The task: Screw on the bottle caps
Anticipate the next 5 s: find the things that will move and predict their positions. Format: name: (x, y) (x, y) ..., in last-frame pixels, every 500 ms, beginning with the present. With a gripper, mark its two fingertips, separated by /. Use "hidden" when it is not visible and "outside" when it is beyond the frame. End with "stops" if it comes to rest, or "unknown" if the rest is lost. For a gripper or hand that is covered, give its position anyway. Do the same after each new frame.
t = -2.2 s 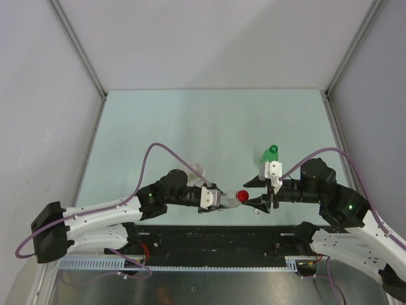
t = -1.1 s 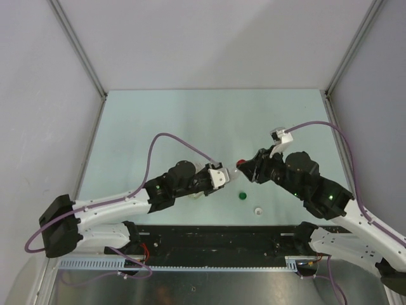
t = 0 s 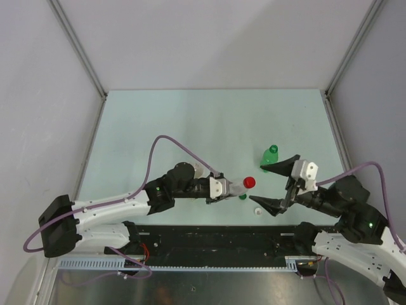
clear water bottle: (235, 188) (235, 192) (234, 193) (234, 193) (233, 193) (233, 192) (232, 182) (234, 174) (237, 179) (235, 186) (235, 187)
red bottle cap: (249, 182) (249, 188) (248, 189) (248, 189) (247, 188) (247, 188) (246, 182) hidden (251, 174) (250, 183) (250, 184)
robot's left gripper: (236, 187)/(237, 194) (236, 192)/(236, 200) (235, 193)/(235, 201) (234, 192)/(234, 200) (234, 192)/(234, 199) (234, 191)/(234, 199) (229, 178)/(230, 186) (230, 171)/(232, 178) (237, 178)/(237, 186) (235, 185)/(235, 193) (235, 186)/(235, 194)
robot's right gripper: (249, 194)/(260, 166) (244, 196)/(248, 179) (246, 191)/(247, 183) (244, 195)/(247, 181) (244, 195)/(247, 182) (244, 192)/(246, 183) (239, 176)/(244, 171) (242, 161)/(249, 161) (248, 184)/(263, 163) (243, 196)/(252, 175) (243, 194)/(250, 178)

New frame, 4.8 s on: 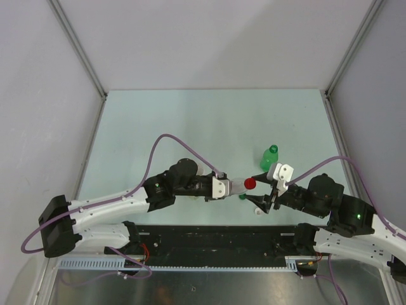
clear water bottle: (235, 187) (235, 188) (236, 183) (237, 173) (237, 170) (237, 167) (252, 145) (285, 131) (301, 130) (301, 133) (301, 135)
red bottle cap: (250, 184) (250, 186) (250, 178) (251, 167) hidden hidden hidden hidden hidden hidden hidden
robot's left gripper: (235, 185)/(235, 193) (235, 187)/(235, 195) (235, 182)/(235, 189) (234, 171)/(236, 178) (236, 169)/(239, 176) (236, 168)/(239, 175) (234, 159)/(244, 184) (219, 148)/(234, 169) (206, 136)/(224, 153) (205, 138)/(222, 155) (213, 141)/(228, 158)
robot's right gripper: (244, 194)/(251, 178) (245, 190)/(250, 178) (247, 178)/(251, 174) (249, 160)/(254, 161) (246, 154)/(255, 154) (246, 153)/(253, 153) (260, 136)/(267, 136) (302, 101)/(310, 103) (307, 116)/(314, 118) (305, 116)/(319, 122) (295, 112)/(319, 119)

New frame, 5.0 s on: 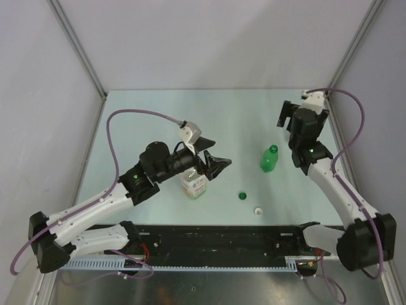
green bottle cap: (242, 196) (242, 196) (242, 196) (242, 196) (242, 196) (243, 196) (244, 196) (244, 185) (237, 173) (231, 168) (229, 168)
robot's left gripper: (216, 143)/(231, 160) (222, 158)/(234, 173) (222, 163)/(235, 177) (229, 171)/(243, 181) (234, 182)/(246, 188) (236, 192)/(242, 194) (243, 194)/(244, 195) (241, 187)/(241, 187) (236, 165)/(236, 165) (229, 162)/(229, 162) (227, 164)/(227, 164)
robot's right gripper: (289, 113)/(313, 119) (266, 147)/(288, 146) (264, 151)/(285, 150) (269, 150)/(291, 151) (273, 154)/(295, 156) (277, 155)/(299, 159) (279, 156)/(301, 160) (269, 159)/(290, 160) (246, 157)/(253, 157) (231, 164)/(229, 166) (229, 165)/(227, 166)

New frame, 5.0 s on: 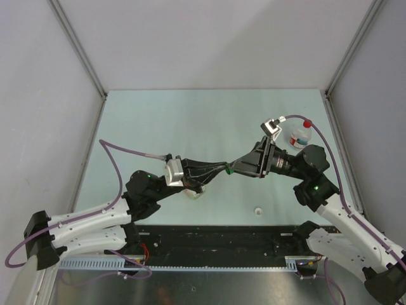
green bottle cap: (229, 168) (228, 169) (233, 163) hidden hidden (227, 188) (227, 188) (227, 188) (227, 188) hidden hidden
green plastic bottle: hidden hidden (269, 159) (269, 159) (269, 159) (269, 159) (269, 159) (267, 159) (240, 165) (225, 180) (215, 181)
robot's left gripper: (227, 164)/(227, 164) (226, 165)/(226, 165) (212, 154)/(223, 181) (186, 157)/(204, 169) (178, 161)/(198, 170) (180, 162)/(200, 172) (185, 164)/(204, 176) (185, 165)/(205, 176) (205, 171)/(219, 189) (217, 175)/(228, 197) (217, 182)/(223, 197)
robot's right gripper: (229, 165)/(227, 166) (228, 165)/(227, 166) (232, 160)/(232, 160) (231, 182)/(237, 182) (223, 187)/(233, 186) (230, 163)/(252, 161) (269, 140)/(291, 143) (267, 146)/(275, 147) (242, 154)/(248, 151) (226, 170)/(228, 166) (225, 172)/(228, 163)

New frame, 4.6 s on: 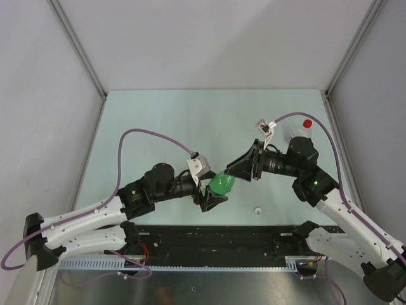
green bottle cap: hidden hidden (227, 188) (227, 188) hidden hidden hidden hidden (236, 182) (233, 184) (230, 187)
green plastic bottle: (223, 182) (214, 181) (200, 178) (187, 175) (189, 177) (193, 179) (196, 181) (204, 187) (210, 192) (212, 194) (212, 196)
robot's left gripper: (218, 176)/(228, 197) (216, 181)/(222, 196) (199, 178)/(206, 193) (190, 174)/(198, 188) (191, 175)/(199, 190) (193, 176)/(201, 191) (195, 177)/(203, 192) (208, 187)/(213, 204) (212, 190)/(216, 206) stops
robot's right gripper: (225, 170)/(227, 166) (225, 172)/(230, 161) (230, 166)/(247, 159) (222, 191)/(238, 183) (223, 191)/(234, 185) (223, 189)/(230, 186) (226, 185)/(232, 183) (243, 167)/(246, 163) (237, 183)/(237, 178) (234, 185)/(234, 180) (229, 187)/(229, 181)

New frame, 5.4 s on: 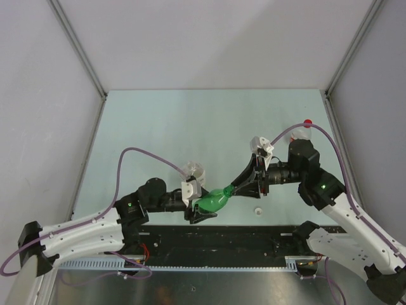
green bottle cap: (230, 189) (229, 194) (227, 190) (226, 183) (228, 174) (232, 170) (233, 179) (231, 187) (232, 188) stops
green plastic bottle: (213, 200) (214, 204) (214, 202) (214, 197) (220, 188) (223, 183) (222, 191) (221, 199) stops
robot's left gripper: (215, 197)/(217, 213) (214, 205)/(214, 221) (214, 205)/(215, 220) (214, 197)/(217, 212) (218, 187)/(224, 201) (222, 182)/(228, 196) (221, 192)/(224, 207) (221, 200)/(223, 215) stops
robot's right gripper: (231, 192)/(231, 185) (229, 200)/(228, 193) (226, 197)/(226, 189) (225, 187)/(226, 180) (226, 176)/(229, 170) (231, 171)/(234, 166) (230, 183)/(232, 175) (228, 191)/(228, 183) (232, 190)/(232, 182) (232, 192)/(233, 185) (233, 193)/(233, 185)

